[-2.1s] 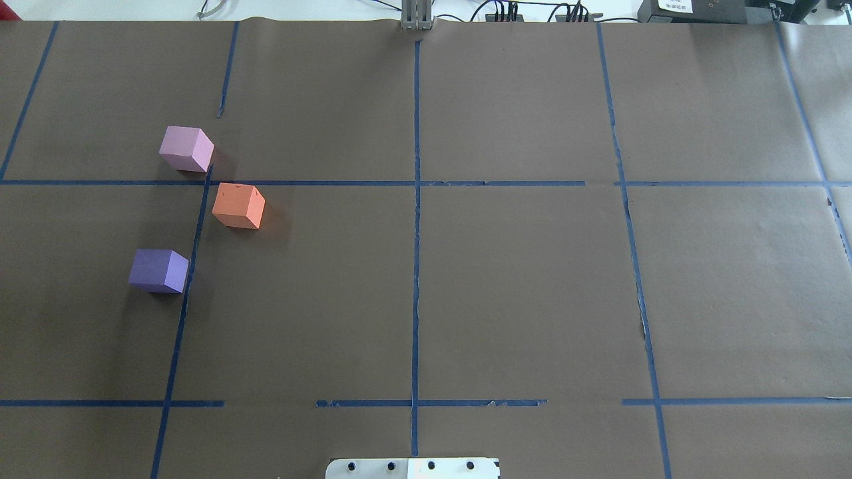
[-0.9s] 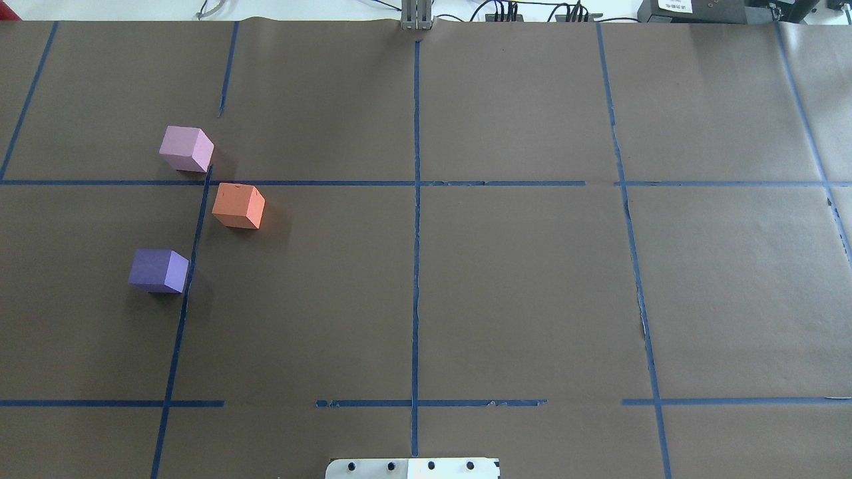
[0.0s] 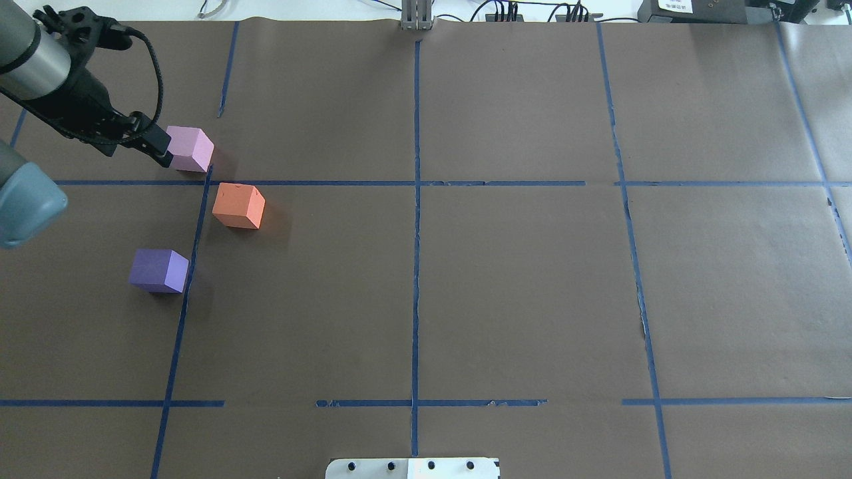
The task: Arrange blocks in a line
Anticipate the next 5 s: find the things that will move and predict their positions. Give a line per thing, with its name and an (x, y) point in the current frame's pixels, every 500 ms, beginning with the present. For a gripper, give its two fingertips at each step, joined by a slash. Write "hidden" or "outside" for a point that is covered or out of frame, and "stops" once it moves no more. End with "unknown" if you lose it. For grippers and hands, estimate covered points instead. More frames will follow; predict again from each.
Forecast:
orange block: (238, 206) (238, 206) (238, 206) (238, 206) (238, 206) (238, 206) (238, 206) (238, 206) (238, 206) (237, 198) (220, 177)
robot's left gripper: (113, 150)/(165, 162) (147, 170)/(196, 183) (173, 192)/(220, 202) (199, 204)/(245, 212) (212, 209)/(257, 215) (212, 206)/(257, 213) (213, 205)/(257, 212) (214, 205)/(257, 212) (217, 203)/(260, 210) (226, 204)/(257, 208) (209, 175)/(238, 178)

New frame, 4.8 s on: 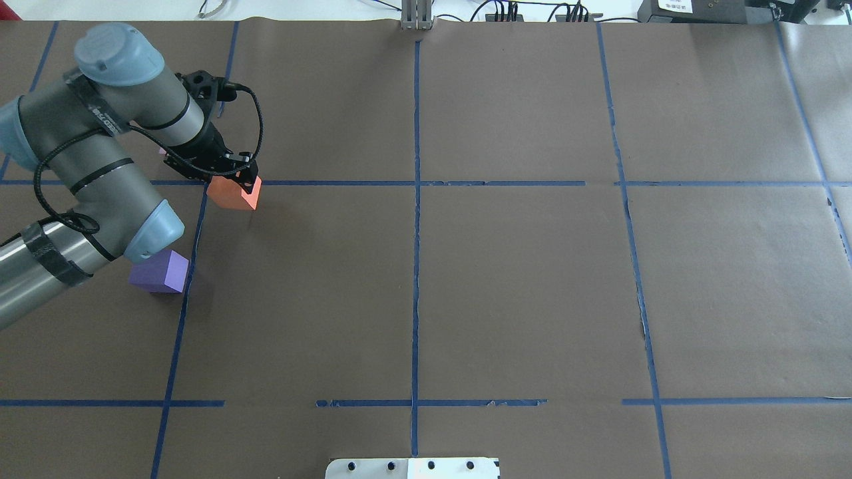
orange block: (234, 188) (194, 160) (152, 151) (130, 159) (135, 165) (141, 172) (147, 181) (154, 189) (158, 195) (162, 201) (166, 205)
robot's left gripper: (220, 187)/(248, 190) (177, 155)/(208, 159) (132, 142)/(163, 150) (114, 153)/(145, 162) (119, 160)/(149, 165) (127, 173)/(157, 177) (134, 180)/(163, 184) (140, 188)/(168, 191) (145, 195)/(173, 198) (150, 201)/(177, 204) (151, 203)/(178, 206)

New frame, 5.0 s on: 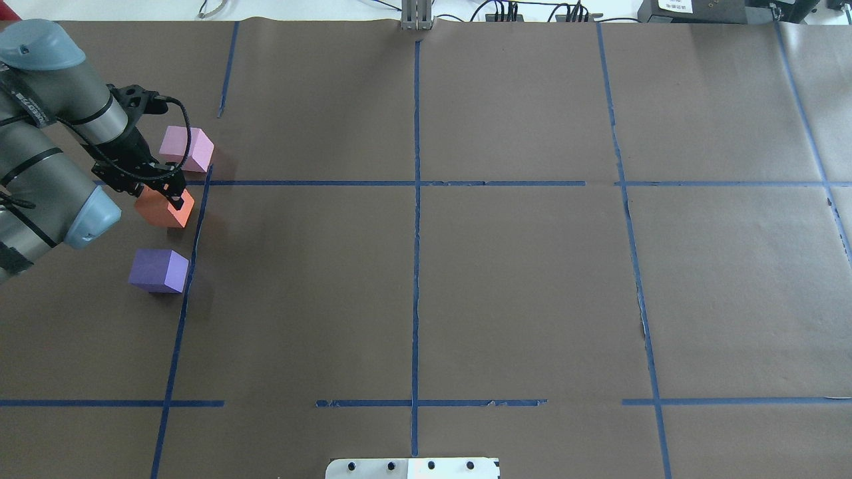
robot's left gripper: (151, 203)/(178, 206) (142, 199)/(184, 203) (141, 198)/(185, 202) (131, 178)/(177, 181) (68, 131)/(116, 139) outside outside outside outside outside outside

